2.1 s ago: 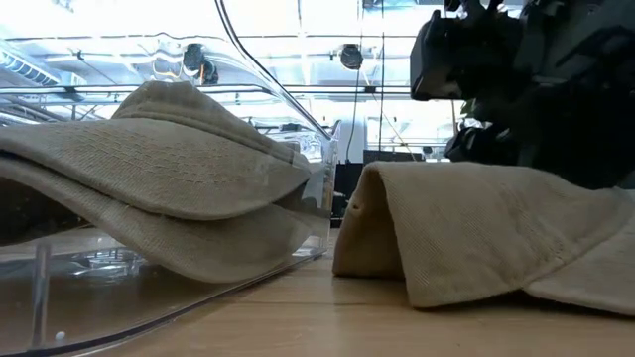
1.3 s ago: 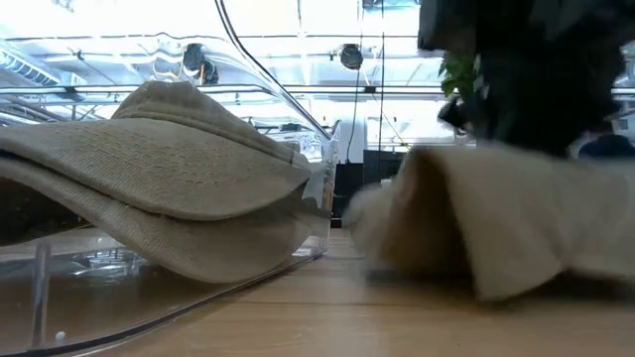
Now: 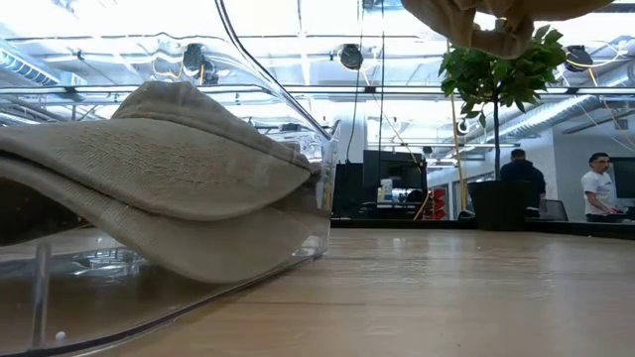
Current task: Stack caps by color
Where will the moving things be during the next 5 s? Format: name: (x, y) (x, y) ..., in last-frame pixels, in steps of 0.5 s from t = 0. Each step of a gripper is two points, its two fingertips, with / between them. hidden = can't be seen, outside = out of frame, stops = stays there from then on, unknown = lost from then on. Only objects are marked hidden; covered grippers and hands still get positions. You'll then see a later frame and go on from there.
tan baseball cap: (501, 16) (464, 16) (433, 24) (402, 34) (381, 37) (379, 31) (383, 27) (385, 26) (348, 30) (275, 38) hidden
robot's left gripper: outside outside outside outside (293, 4)/outside outside outside outside outside outside outside
robot's right gripper: outside outside outside (374, 15)/(374, 15) (369, 8)/(369, 8) (368, 2)/(368, 2) outside outside outside (367, 9)/(365, 23) outside/(330, 34)

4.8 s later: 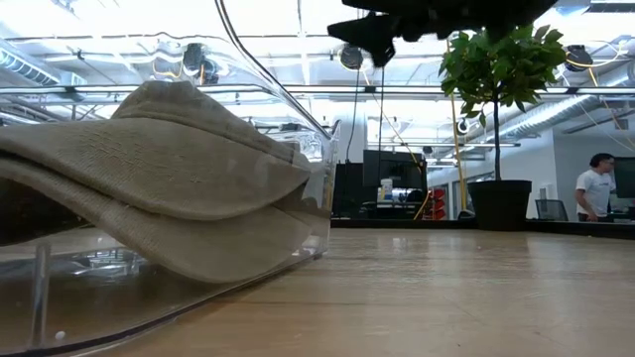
tan baseball cap: hidden hidden (293, 16) hidden hidden hidden hidden hidden hidden hidden (248, 19)
robot's right gripper: outside/(333, 29) outside/(316, 32) outside outside outside outside outside outside outside outside outside

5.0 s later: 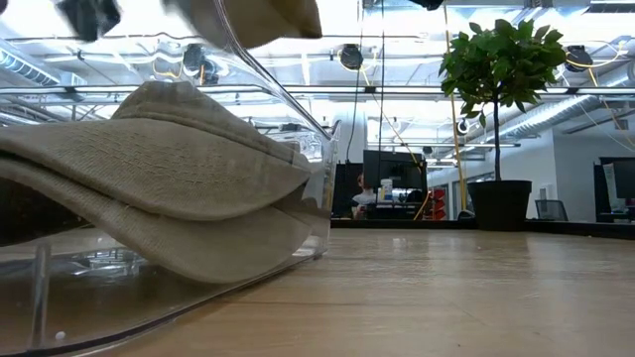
tan baseball cap: (248, 19) (221, 42) (194, 65) (169, 68) (144, 57) (129, 56) (141, 86) (148, 75) (144, 77) (146, 94) (150, 111)
tan baseball cap: (169, 154) (165, 158) (160, 163) (156, 161) (151, 155) (147, 152) (147, 153) (147, 153) (147, 153) (147, 154) (149, 159)
tan baseball cap: (177, 206) (174, 209) (172, 212) (168, 212) (165, 211) stops
clear plastic cap holder: (154, 178) (151, 178) (149, 178) (146, 177) (142, 175) stops
robot's left gripper: outside outside outside outside outside outside (207, 20)/outside (206, 32)/outside (145, 42)/outside (100, 38)/outside outside

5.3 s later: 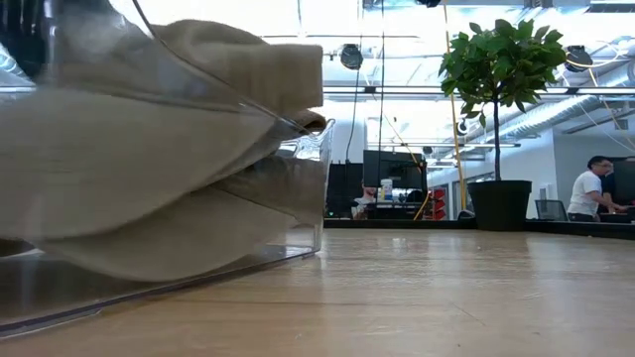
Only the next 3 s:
tan baseball cap: (154, 121) (171, 134) (177, 134) stops
tan baseball cap: (151, 164) (173, 167) (179, 167) stops
tan baseball cap: (165, 212) (184, 211) stops
clear plastic cap holder: (139, 174) (155, 173) stops
robot's left gripper: (52, 51)/(47, 47) (85, 101)/(80, 95) outside outside (128, 38)/(117, 31) (128, 45)/(118, 38) (130, 36)/(120, 28)
robot's right gripper: outside outside outside (450, 32)/(449, 50) (465, 88)/(463, 100) (486, 100)/(481, 110) (496, 99)/(487, 106)

